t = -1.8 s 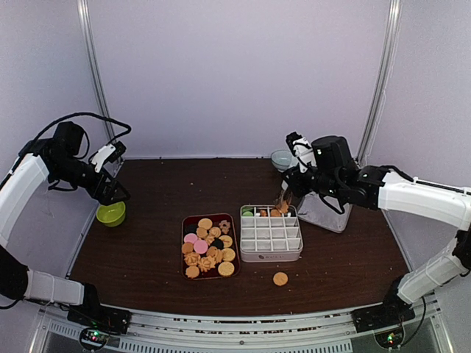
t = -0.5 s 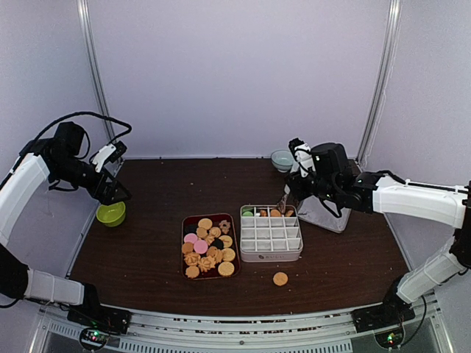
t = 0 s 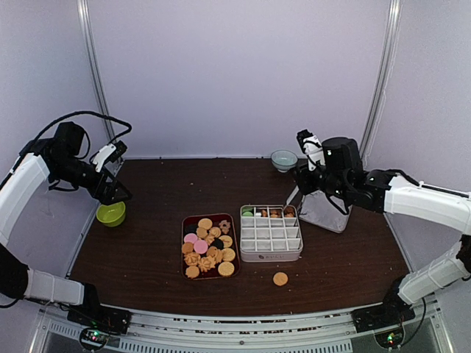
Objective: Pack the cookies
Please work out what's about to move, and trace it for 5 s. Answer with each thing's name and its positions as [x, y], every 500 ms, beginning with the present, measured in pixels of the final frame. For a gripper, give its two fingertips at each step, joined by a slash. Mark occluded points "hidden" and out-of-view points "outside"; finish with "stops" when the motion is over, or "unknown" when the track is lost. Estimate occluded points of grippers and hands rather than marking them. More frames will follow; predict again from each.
white-handled metal tongs: [296, 191] [303, 197] [303, 197] [303, 197] [302, 197] [301, 197] [301, 185] [243, 191] [201, 195] [197, 191] [197, 191]
robot's left gripper: [118, 183]/[131, 197] [120, 184]/[133, 197] [124, 185]/[135, 197] [125, 186]/[135, 197] [124, 185]/[134, 196] [124, 185]/[134, 196] [128, 185]/[136, 196] [163, 192]/[159, 205] [176, 211]/[166, 221] [173, 224]/[170, 226] [171, 222]/[171, 222]
robot's right gripper: [291, 171]/[301, 167] [297, 167]/[305, 164] [307, 152]/[326, 148] [320, 197]/[333, 193] [311, 197]/[318, 195] [313, 186]/[313, 186] [323, 170]/[323, 170] [255, 162]/[255, 162] [223, 166]/[223, 166] [224, 164]/[224, 164] [227, 168]/[239, 166]

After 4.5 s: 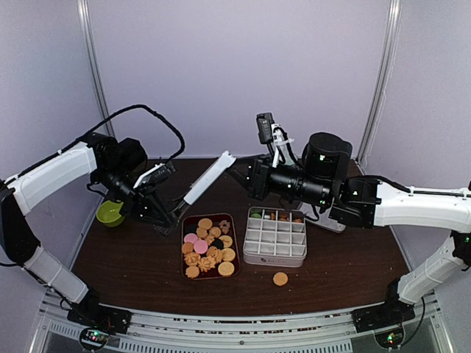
white-handled metal tongs: [197, 191] [197, 191] [197, 192] [197, 192] [194, 193] [207, 201] [257, 211] [290, 234] [290, 239] [289, 246] [289, 250]
robot's left gripper: [173, 223]/[170, 226] [172, 222]/[171, 222] [171, 224]/[170, 225] [169, 225]/[169, 226] [166, 227]/[166, 227] [171, 222]/[163, 231] [147, 191]/[149, 211] [135, 178]/[144, 202] stops
robot's right gripper: [224, 165]/[224, 164] [225, 167]/[238, 165] [216, 167]/[220, 163] [201, 181]/[204, 180] [199, 181]/[201, 180] [207, 189]/[210, 188] [269, 208]/[276, 204] [288, 229]/[298, 225] [282, 237]/[295, 232] [284, 241]/[297, 237] [283, 246]/[297, 241]

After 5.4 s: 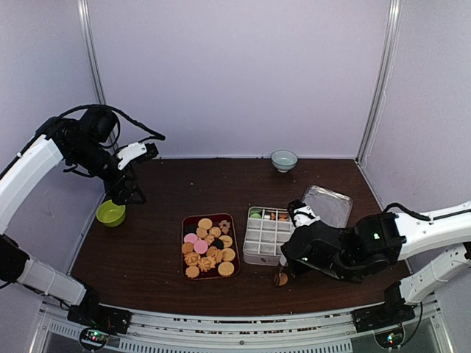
white-handled metal tongs: [288, 252] [288, 252] [281, 235] [269, 202] [257, 192] [243, 195] [229, 200] [214, 205] [206, 217] [198, 230] [197, 229]
round tan cookie: [280, 279] [281, 279] [277, 262] [268, 230] [256, 220] hidden hidden hidden hidden hidden hidden
robot's left gripper: [137, 180]/[145, 201] [139, 181]/[146, 202] [138, 182]/[146, 202] [139, 185]/[146, 205] [139, 189]/[146, 209] [139, 189]/[146, 209] [138, 190]/[145, 209] [134, 190]/[141, 207] [131, 195]/[139, 211] stops
robot's right gripper: [282, 249]/[296, 244] [281, 249]/[293, 245] [280, 236]/[292, 231] [269, 187]/[280, 184] [251, 186]/[262, 182] [248, 187]/[262, 183] [242, 186]/[254, 182] [208, 194]/[219, 189] [191, 215]/[202, 210] [190, 225]/[202, 218] [188, 228]/[200, 221]

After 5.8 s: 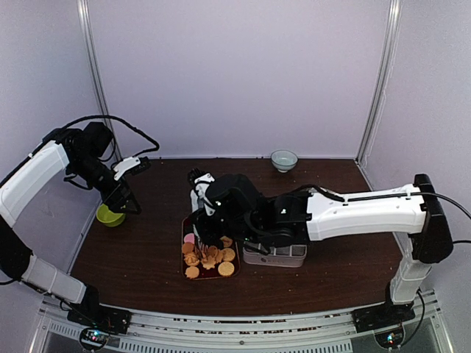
white-handled metal tongs: [198, 225] [232, 210] [266, 196] [273, 193] [274, 191] [240, 195] [202, 211] [187, 227] stops
orange swirl cookie: [203, 254] [233, 240] [264, 225] [270, 223] [267, 227] [266, 228] hidden hidden hidden hidden hidden
robot's right gripper: [192, 216]/[200, 212] [252, 177]/[260, 175] [268, 185]/[276, 183] [270, 185]/[278, 183] [269, 186]/[278, 183] [246, 172]/[254, 170] [192, 211]/[201, 206] [180, 221]/[191, 215] [179, 224]/[190, 217] [177, 221]/[189, 214] [179, 220]/[190, 214]

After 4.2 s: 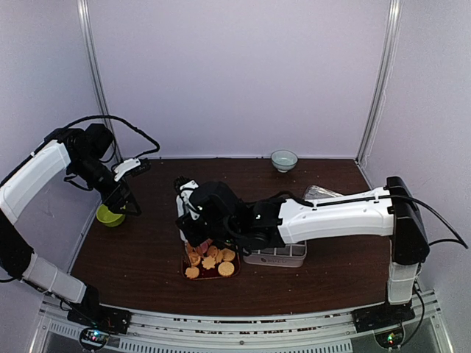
white-handled metal tongs: [185, 231] [185, 230] [190, 230] [215, 202] [254, 167] [290, 191] [294, 199] stops
orange swirl cookie: [194, 258] [194, 258] [196, 256] [215, 229] [245, 198] [283, 219] [288, 227] [285, 229] stops
robot's left gripper: [134, 201]/[140, 213] [134, 201]/[140, 214] [134, 201]/[140, 214] [135, 202]/[140, 214] [136, 202]/[141, 214] [136, 203]/[141, 214] [135, 200]/[142, 216] [123, 185]/[136, 204] [112, 176]/[129, 197] [116, 178]/[132, 198] [117, 178]/[133, 199]
robot's right gripper: [178, 222]/[190, 215] [177, 220]/[188, 213] [186, 222]/[195, 216] [191, 210]/[201, 204] [260, 160]/[271, 157] [295, 188]/[305, 186] [290, 191]/[300, 189] [287, 190]/[298, 188] [286, 186]/[298, 184] stops

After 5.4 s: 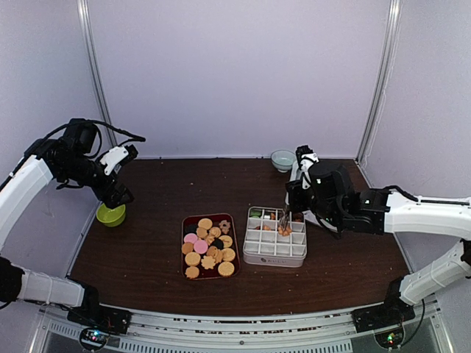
white-handled metal tongs: [290, 196] [290, 194] [287, 194] [285, 186] [261, 192] [222, 209] [186, 225] [196, 230] [203, 233] [204, 236] [205, 238]
robot's right gripper: [288, 185]/[295, 184] [288, 182]/[294, 181] [285, 184]/[292, 182] [280, 175]/[287, 173] [241, 178]/[248, 175] [179, 207]/[188, 201] [180, 221]/[190, 214] [193, 226]/[204, 218] [198, 221]/[210, 212] [196, 223]/[208, 215] [197, 231]/[207, 224]

